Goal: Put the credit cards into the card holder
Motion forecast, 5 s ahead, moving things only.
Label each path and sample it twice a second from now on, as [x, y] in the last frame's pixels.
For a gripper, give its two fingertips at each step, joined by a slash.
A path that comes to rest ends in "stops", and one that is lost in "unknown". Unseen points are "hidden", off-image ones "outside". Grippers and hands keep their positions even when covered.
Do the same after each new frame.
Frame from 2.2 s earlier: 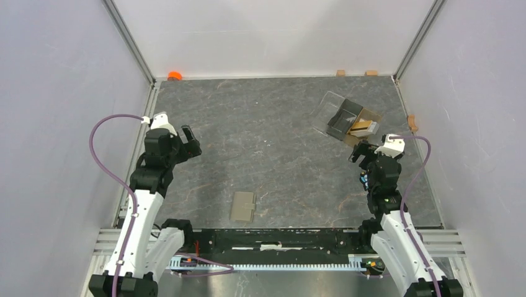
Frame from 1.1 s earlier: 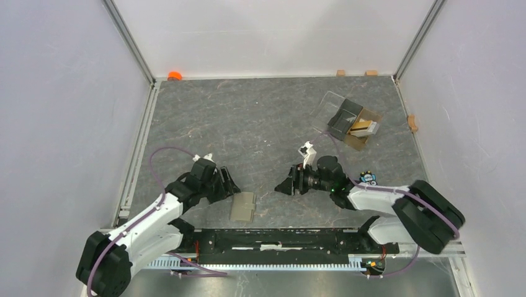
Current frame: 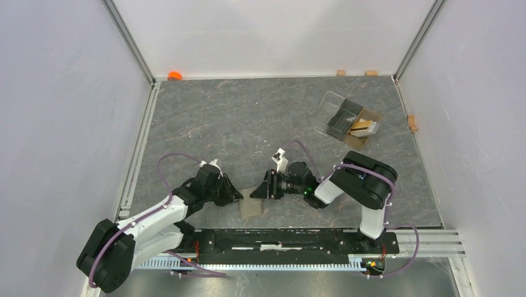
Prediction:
grey card holder with blue lining: [251, 203] [256, 194] [264, 176] hidden [270, 194] [274, 193] [273, 192] [272, 190] [273, 189] [274, 188] [282, 185]
robot's left gripper: [239, 199]/[242, 197] [240, 197]/[246, 194] [223, 150]/[236, 145] [224, 159]/[240, 155] [241, 185]/[257, 183] [251, 201]/[262, 199] [257, 195]/[265, 193] [260, 192]/[262, 192] [261, 191]/[261, 191] [262, 190]/[263, 190] [253, 191]/[263, 190]
robot's right gripper: [250, 196]/[256, 195] [252, 192]/[252, 192] [265, 166]/[265, 166] [263, 190]/[269, 178] [269, 188]/[282, 176] [275, 200]/[282, 197] [274, 198]/[280, 196] [270, 196]/[274, 195] [272, 193]/[272, 193] [269, 198]/[269, 198] [279, 190]/[279, 190]

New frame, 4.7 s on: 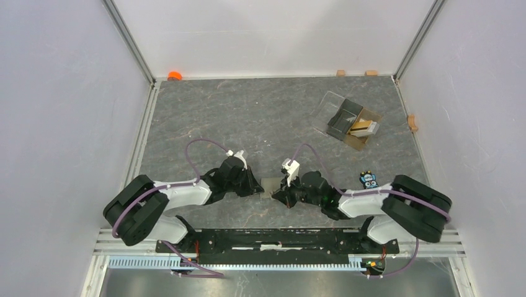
grey card holder with blue lining: [275, 188] [288, 181] [292, 181] [297, 183] hidden hidden hidden [296, 164] [299, 168] [304, 173] hidden
robot's left gripper: [262, 190]/[262, 190] [253, 185]/[266, 187] [269, 182]/[281, 195] [281, 178]/[290, 197] [287, 179]/[291, 189] [291, 186]/[292, 187] [291, 188]/[292, 188] [285, 175]/[292, 187] [285, 169]/[296, 189] [293, 172]/[305, 194] [294, 177]/[294, 177]
robot's right gripper: [272, 195]/[272, 195] [293, 186]/[295, 184] [307, 179]/[325, 175] [311, 181]/[329, 179] [309, 181]/[326, 179] [308, 183]/[320, 182] [307, 187]/[311, 188] [304, 176]/[304, 176] [302, 172]/[302, 172] [301, 178]/[301, 178] [299, 176]/[301, 176]

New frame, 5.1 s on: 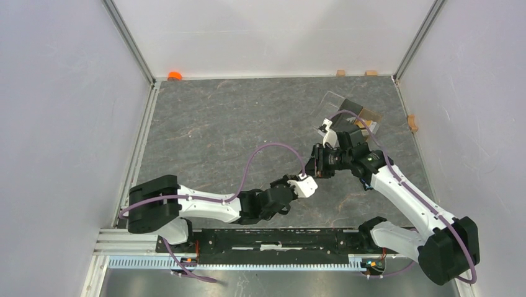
grey card holder with blue lining: hidden [293, 182] [281, 182] [280, 185] [280, 186] [279, 188] [279, 189] [277, 188] [277, 186] stops
robot's left gripper: [293, 177]/[293, 177] [283, 180]/[283, 180] [278, 184]/[278, 184] [277, 186]/[277, 186] [277, 186]/[277, 186] [266, 188]/[271, 188] [259, 185]/[270, 185] [263, 184]/[265, 184] [265, 184]/[265, 184] [265, 181]/[265, 181] [267, 179]/[267, 179]
robot's right gripper: [299, 175]/[302, 175] [304, 172]/[313, 171] [286, 178]/[293, 175] [275, 179]/[281, 175] [274, 178]/[280, 175] [288, 182]/[295, 179] [295, 186]/[301, 184] [295, 183]/[303, 180] [325, 143]/[349, 141] [357, 135]/[378, 141] [364, 126]/[383, 134]

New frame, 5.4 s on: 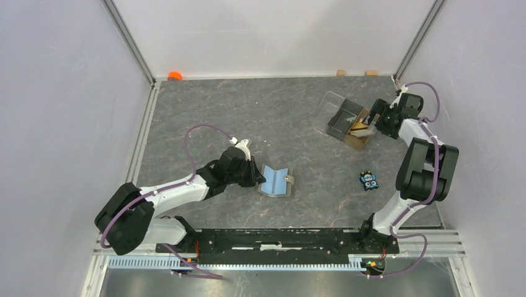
robot's right gripper: [364, 122]/[382, 131] [365, 126]/[382, 135] [369, 125]/[385, 133] [372, 125]/[385, 131] [374, 124]/[384, 130] stops

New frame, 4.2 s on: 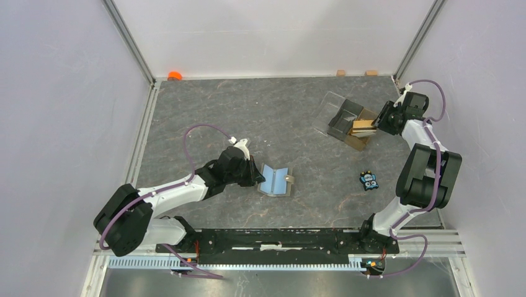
robot's right gripper: [374, 124]/[380, 127] [376, 124]/[377, 125] [377, 119]/[383, 121] [367, 123]/[383, 130] [372, 128]/[380, 131] [374, 129]/[386, 134] [380, 129]/[385, 131] [375, 127]/[385, 132] [368, 133]/[382, 139] [366, 137]/[381, 143] [373, 135]/[384, 140]

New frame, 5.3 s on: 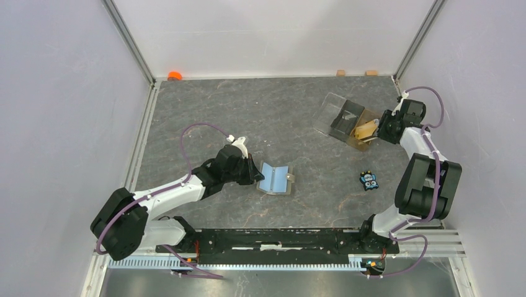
gold credit card: [367, 129] [365, 129] [364, 130] [363, 130] [365, 129] [367, 128] [369, 125] [366, 111] [311, 155] [286, 186] [284, 189]
robot's right gripper: [375, 134]/[382, 137] [380, 133]/[380, 133] [374, 131]/[380, 133] [366, 135]/[379, 141] [374, 133]/[384, 137] [378, 133]/[380, 134] [382, 128]/[382, 128] [367, 106]/[367, 106] [289, 150]/[289, 150] [293, 183]/[293, 183] [292, 187]/[292, 187]

